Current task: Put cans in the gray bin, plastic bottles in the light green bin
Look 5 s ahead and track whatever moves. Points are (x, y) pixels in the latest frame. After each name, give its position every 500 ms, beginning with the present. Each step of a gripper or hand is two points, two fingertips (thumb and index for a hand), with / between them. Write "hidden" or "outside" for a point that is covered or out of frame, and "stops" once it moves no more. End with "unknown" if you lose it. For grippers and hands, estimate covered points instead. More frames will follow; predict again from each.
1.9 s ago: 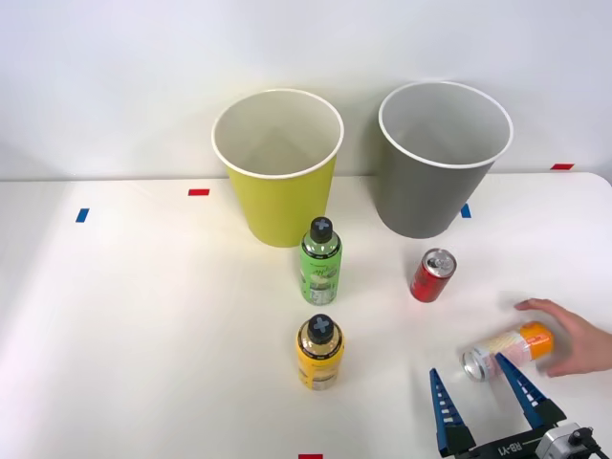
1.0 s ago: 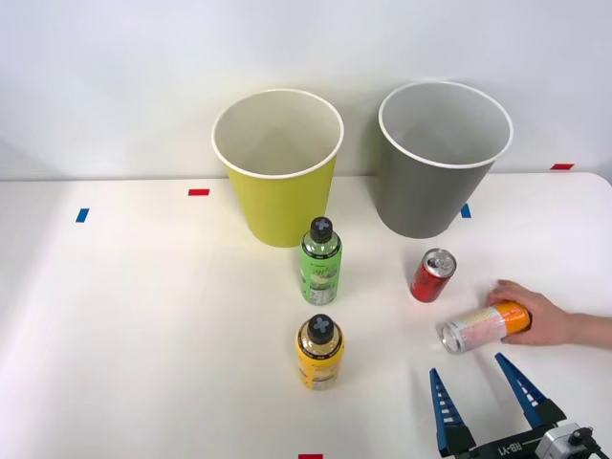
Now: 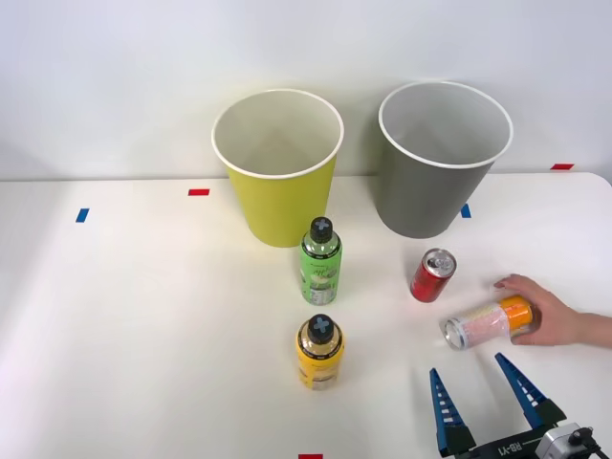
human hand: (512, 341)/(494, 285) (583, 368)/(571, 295) outside outside outside outside outside outside outside outside outside
robot's right gripper: (437, 373)/(497, 359) (437, 373)/(497, 359) (437, 373)/(497, 359) (437, 373)/(497, 359) (437, 373)/(497, 359) (437, 373)/(497, 359) (437, 373)/(497, 359) (437, 373)/(497, 359) (437, 373)/(497, 359) (437, 373)/(497, 359) (435, 383)/(494, 371)

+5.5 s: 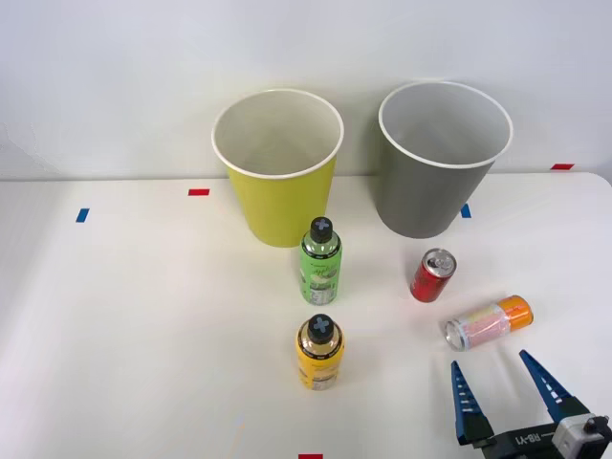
robot's right gripper: (458, 365)/(521, 356) (473, 334)/(537, 340) (495, 307)/(543, 329) (505, 300)/(534, 337) (515, 315)/(564, 363) (501, 301)/(534, 364) (487, 295)/(513, 358) (484, 296)/(509, 358) (482, 288)/(509, 347) (479, 292)/(509, 348) (481, 303)/(504, 339)

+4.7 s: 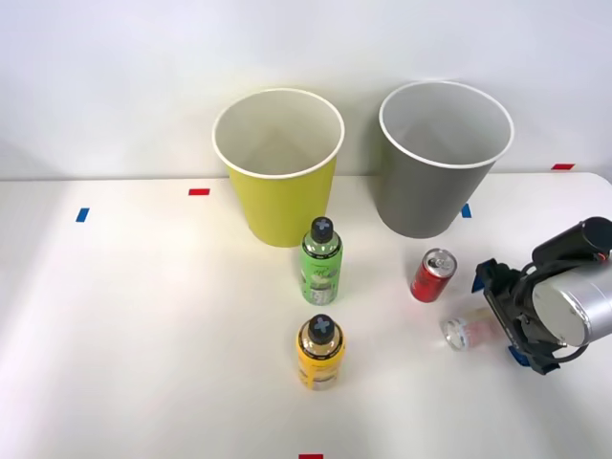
orange and white can: (489, 323) (491, 324) (512, 300) (534, 274) (556, 249) (557, 161) (514, 88) (475, 69) (441, 126) (414, 171) hidden
robot's right gripper: (477, 294)/(509, 348) (486, 309)/(500, 330) (512, 308)/(514, 310) (559, 292)/(561, 292) (550, 225)/(552, 225) (555, 131)/(557, 131) (507, 54)/(509, 54) (472, 43)/(474, 44) (451, 49)/(472, 49) (420, 48)/(486, 50) (443, 77)/(509, 69)

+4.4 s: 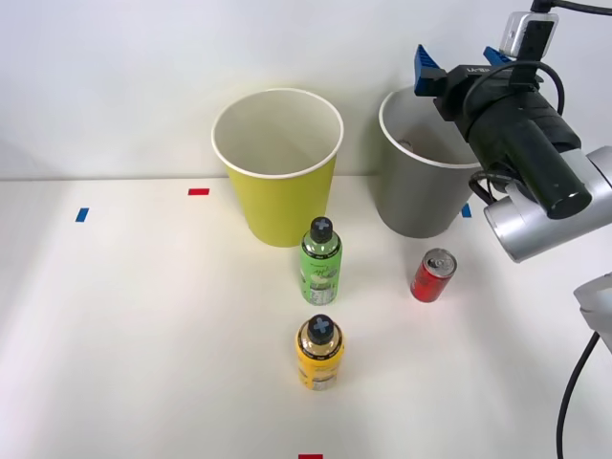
robot's right gripper: (423, 49)/(486, 51) (430, 64)/(496, 58) (487, 135)/(556, 131) (525, 205)/(593, 216) (545, 272)/outside (538, 304)/(610, 307) (515, 324)/(586, 329) (509, 337)/(580, 343) (490, 356)/(557, 356) (474, 364)/(544, 355) (479, 376)/(551, 367)

